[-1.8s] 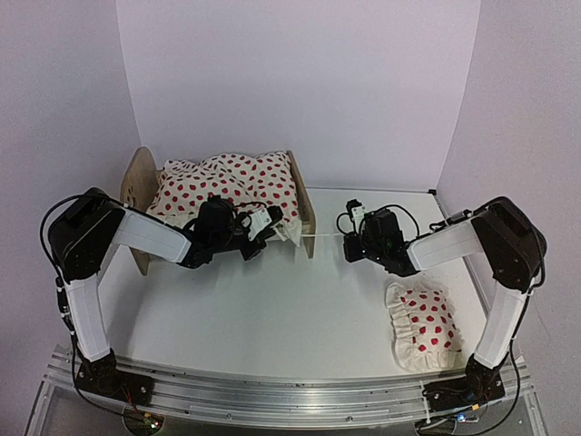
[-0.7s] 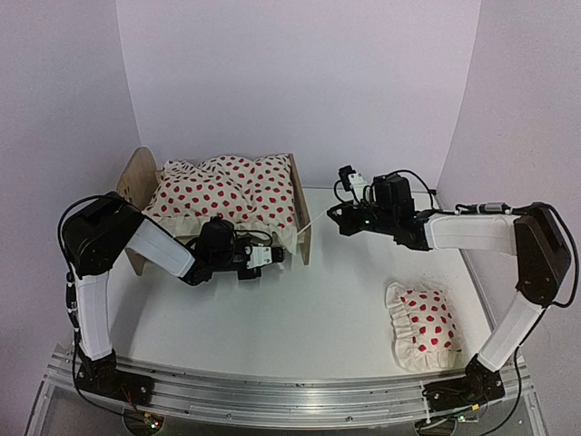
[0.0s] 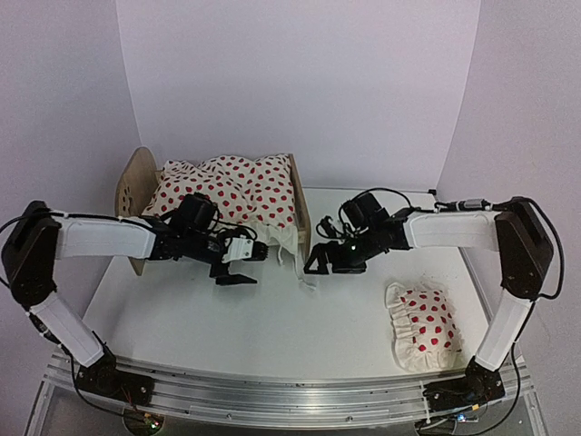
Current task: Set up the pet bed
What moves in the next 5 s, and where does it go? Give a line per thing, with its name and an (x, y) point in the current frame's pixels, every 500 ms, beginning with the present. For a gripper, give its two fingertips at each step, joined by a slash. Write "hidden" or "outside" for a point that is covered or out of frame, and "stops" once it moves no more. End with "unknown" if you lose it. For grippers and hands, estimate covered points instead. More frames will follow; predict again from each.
wooden pet bed frame: (213, 215) (213, 215) (213, 215) (213, 215) (213, 215) (213, 215) (213, 215) (213, 215) (216, 217) (254, 238) (281, 244)
large strawberry-print cushion with ties: (225, 197) (225, 197) (225, 197) (225, 197) (227, 196) (230, 195) (229, 196) (229, 197) (232, 200) (276, 228) (306, 237)
robot's left gripper: (259, 249)/(255, 281) (170, 178)/(182, 204) (144, 198)/(154, 220) (151, 228)/(152, 229) (155, 171)/(156, 172) (169, 188)/(169, 188) (177, 198)/(177, 198) (121, 146)/(147, 161) (119, 181)/(134, 184) (171, 183)/(174, 183) (194, 184)/(198, 184)
robot's right gripper: (306, 270)/(333, 270) (252, 149)/(279, 150) (220, 210)/(245, 204) (220, 213)/(245, 207) (200, 191)/(224, 186) (167, 224)/(192, 212) (181, 210)/(186, 208) (200, 207)/(200, 207) (200, 213)/(201, 213) (222, 200)/(222, 200) (257, 191)/(257, 191)

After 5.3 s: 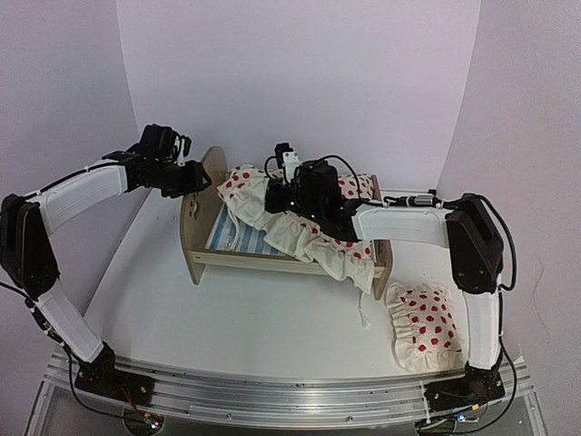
robot's left gripper: (194, 188)/(211, 183) (182, 182)/(192, 191) (219, 239)/(229, 248) (232, 236)/(237, 241) (233, 215)/(234, 215) (228, 206)/(228, 206) (225, 206)/(225, 206) (224, 206)/(225, 207) (219, 212)/(219, 212) (210, 190)/(210, 191) (211, 224)/(211, 225)
robot's right gripper: (262, 186)/(262, 186) (259, 188)/(259, 188) (260, 192)/(260, 192) (260, 188)/(260, 188) (263, 189)/(270, 189) (276, 212)/(285, 209) (222, 243)/(225, 241) (219, 220)/(220, 220) (227, 223)/(228, 223) (239, 222)/(239, 222) (234, 225)/(234, 225)

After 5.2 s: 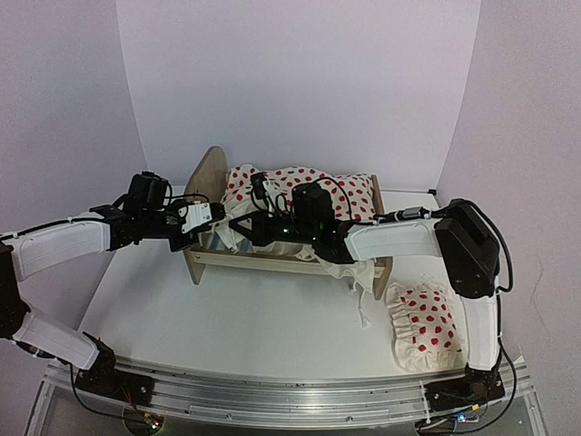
wooden pet bed frame: (285, 226) (283, 223) (282, 223) (282, 223) (282, 223) (280, 220) (278, 217) (279, 217) (278, 215) (287, 218) (299, 223)
large strawberry-print cushion with ties: (298, 217) (295, 215) (293, 215) (293, 215) (293, 215) (293, 214) (291, 211) (292, 211) (295, 210) (305, 213) (318, 218)
robot's left gripper: (209, 227)/(209, 228) (206, 236)/(212, 250) (184, 215)/(202, 244) (190, 225)/(192, 229) (196, 227)/(195, 248) (200, 232)/(200, 236) (199, 206)/(204, 226) (184, 195)/(202, 210) (186, 258)/(204, 257) (191, 255)/(207, 255) (194, 248)/(210, 248)
robot's right gripper: (232, 224)/(232, 224) (227, 227)/(227, 227) (216, 246)/(216, 246) (227, 290)/(241, 284) (238, 254)/(259, 233) (263, 269)/(274, 247) (263, 257)/(268, 247) (265, 253)/(266, 250) (265, 248)/(267, 246) (277, 255)/(279, 252) (299, 265)/(304, 259)

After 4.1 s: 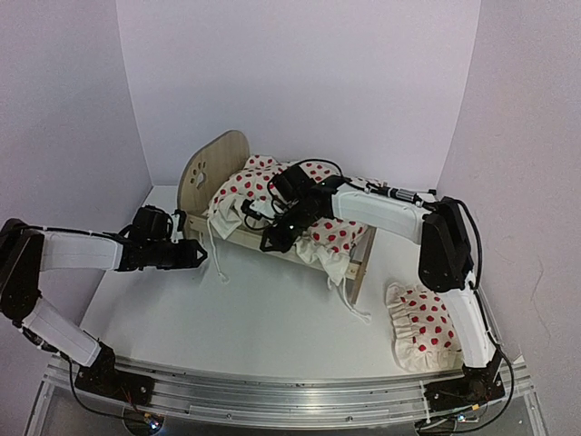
wooden pet bed frame: (278, 214) (290, 220) (303, 225) (315, 230) (318, 230) (319, 230) (321, 230) (324, 231) (328, 233) (331, 225) (332, 213)
large strawberry-print cushion with ties: (296, 210) (308, 215) (321, 220) (333, 225) (336, 225) (338, 225) (341, 226) (345, 227) (350, 229) (356, 222) (360, 213)
robot's left gripper: (186, 257)/(205, 255) (192, 251)/(208, 251) (195, 251)/(210, 250) (200, 253)/(215, 253) (205, 224)/(220, 230) (220, 225)/(223, 228) (220, 221)/(223, 224) (219, 222)/(222, 224) (211, 200)/(220, 207) (229, 238)/(240, 246) (240, 213)/(254, 222)
robot's right gripper: (265, 247)/(266, 244) (284, 258)/(286, 256) (299, 265)/(310, 255) (275, 232)/(294, 215) (246, 215)/(261, 209) (245, 231)/(259, 223) (259, 245)/(273, 233) (261, 247)/(263, 245) (267, 244)/(269, 242) (269, 232)/(272, 230) (269, 208)/(272, 207)

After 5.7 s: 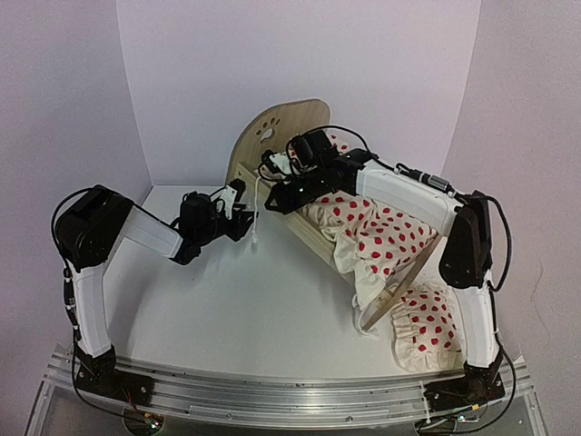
wooden pet bed frame: (331, 211) (334, 210) (335, 220) (333, 234) stops
large strawberry-print cushion with ties: (359, 211) (360, 210) (360, 219) (353, 230) stops
robot's left gripper: (245, 207)/(256, 214) (252, 202)/(252, 202) (250, 235)/(250, 235) (239, 262)/(240, 262) (234, 273)/(235, 273) (226, 271)/(226, 271) (222, 268)/(222, 268) (219, 265)/(220, 265) (227, 268)/(227, 268) (234, 271)/(234, 271) (228, 277)/(228, 277)
robot's right gripper: (268, 205)/(271, 203) (269, 203)/(272, 202) (271, 221)/(274, 219) (273, 247)/(276, 245) (264, 212)/(284, 199) (228, 282)/(238, 274) (246, 266)/(258, 257) (252, 267)/(263, 258) (252, 280)/(252, 280) (241, 258)/(250, 252) (239, 265)/(245, 243)

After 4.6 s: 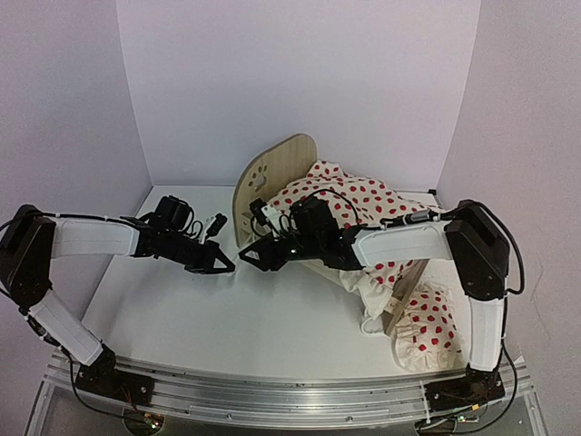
robot's left gripper: (233, 269)/(233, 269) (228, 277)/(228, 277) (225, 275)/(230, 275) (234, 271)/(228, 291) (258, 250)/(247, 277) (262, 260)/(258, 287) (267, 261)/(267, 279) (257, 265)/(257, 265) (239, 235)/(239, 235) (240, 229)/(240, 229) (234, 241)/(235, 241)
robot's right gripper: (241, 256)/(252, 249) (238, 267)/(242, 245) (236, 258)/(236, 257) (254, 225)/(255, 225) (252, 220)/(252, 220) (252, 221)/(253, 221) (256, 219)/(256, 219) (258, 222)/(258, 222) (261, 228)/(261, 228) (247, 250)/(255, 240) (254, 275)/(263, 263)

